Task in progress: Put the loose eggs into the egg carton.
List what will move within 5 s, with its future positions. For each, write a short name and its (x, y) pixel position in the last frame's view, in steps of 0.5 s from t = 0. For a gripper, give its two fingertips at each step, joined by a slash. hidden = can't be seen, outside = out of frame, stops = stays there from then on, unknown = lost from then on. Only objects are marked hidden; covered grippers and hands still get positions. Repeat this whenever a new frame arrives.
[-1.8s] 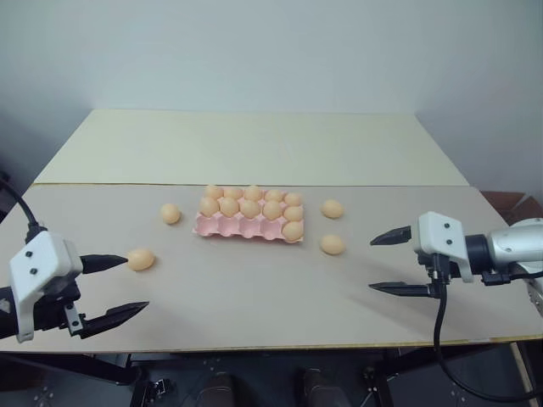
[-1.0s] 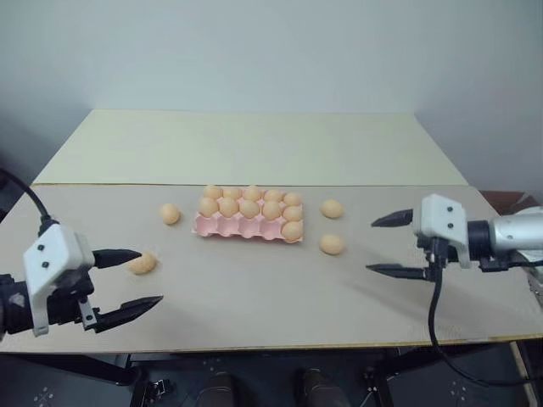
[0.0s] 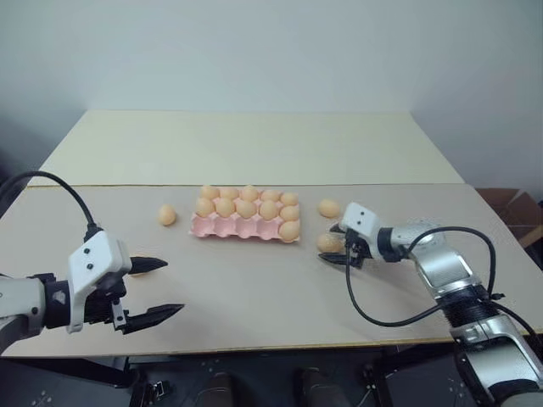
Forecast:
brown egg: (329, 243) (326, 242) (286, 220) (269, 221) (267, 227) (266, 227) (266, 227) (266, 227) (263, 227) stops
brown egg: (328, 208) (327, 208) hidden (328, 208) (327, 208) (327, 208) (324, 207) (327, 207) (315, 198) (304, 190) (269, 196)
left gripper: (168, 264)/(185, 304) (166, 268)/(184, 309) (161, 269)/(180, 310) (160, 268)/(179, 309) (161, 266)/(180, 307) (162, 262)/(181, 302) (165, 258)/(184, 298) (164, 259)/(183, 299) (162, 262)/(182, 302) (161, 264)/(181, 304) (153, 270)/(174, 309)
right gripper: (329, 230)/(318, 255) (327, 231)/(318, 248) (289, 211)/(279, 228) (274, 201)/(262, 227) (323, 200)/(307, 229) (362, 201)/(344, 229) (351, 190)/(332, 217) (325, 196)/(312, 214) (317, 190)/(305, 206) (309, 184)/(297, 198) (278, 192)/(266, 206)

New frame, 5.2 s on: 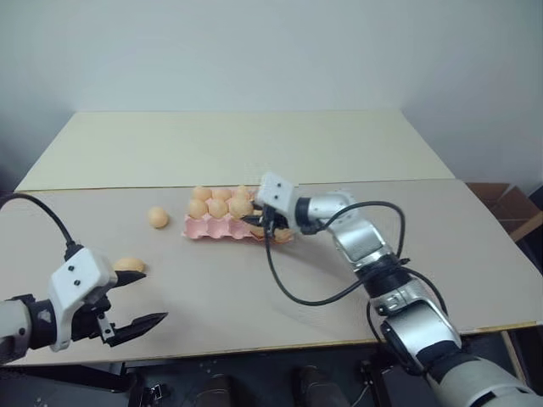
brown egg: (241, 208) (238, 226) (239, 226) (241, 226) (243, 226) stops
brown egg: (129, 268) (126, 268) (130, 266) (132, 265) (134, 264) (135, 264) (136, 264) (146, 258) (173, 233) (217, 214) (221, 216)
brown egg: (158, 217) (156, 218) (159, 217) (161, 216) (163, 215) (165, 215) stops
left gripper: (146, 275)/(168, 313) (139, 281)/(164, 319) (124, 274)/(154, 309) (95, 264)/(134, 290) (67, 254)/(113, 271) (81, 246)/(125, 258) (125, 249)/(158, 260) (143, 248)/(166, 256) (169, 223)/(193, 231) (215, 203)/(235, 215) (182, 213)/(208, 223)
right gripper: (251, 203)/(240, 218) (249, 212)/(237, 238) (253, 201)/(243, 238) (269, 209)/(258, 245) (285, 218)/(273, 253) (296, 223)/(283, 257) (304, 224)/(288, 257) (309, 223)/(292, 256) (311, 222)/(292, 254) (316, 223)/(294, 254) (312, 228)/(293, 262)

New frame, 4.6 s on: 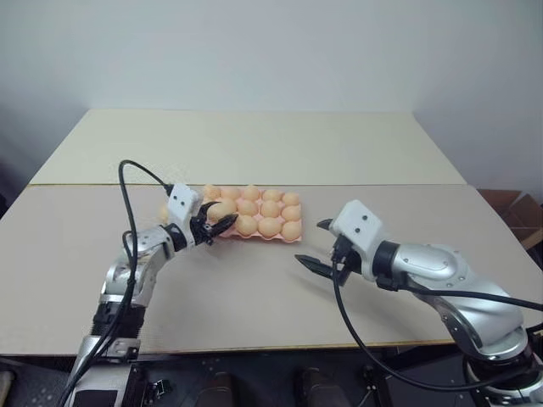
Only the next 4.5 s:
brown egg: (220, 212) (222, 217) (223, 221) stops
brown egg: (167, 214) (168, 214) (169, 214) (169, 214) (170, 214) (172, 212) (175, 210) (188, 205) (203, 224) (202, 224)
left gripper: (220, 202)/(238, 214) (172, 216)/(200, 226) (124, 231)/(161, 238) (120, 225)/(159, 230) (154, 204)/(186, 209) (164, 208)/(189, 212) (165, 206)/(188, 210) (180, 200)/(204, 209) (189, 200)/(216, 217) (155, 225)/(182, 248)
right gripper: (316, 224)/(294, 255) (310, 229)/(293, 264) (304, 234)/(291, 273) (303, 236)/(290, 276) (306, 235)/(291, 273) (309, 232)/(292, 270) (309, 232)/(291, 268) (309, 232)/(290, 267) (311, 231)/(292, 266) (329, 238)/(314, 276)

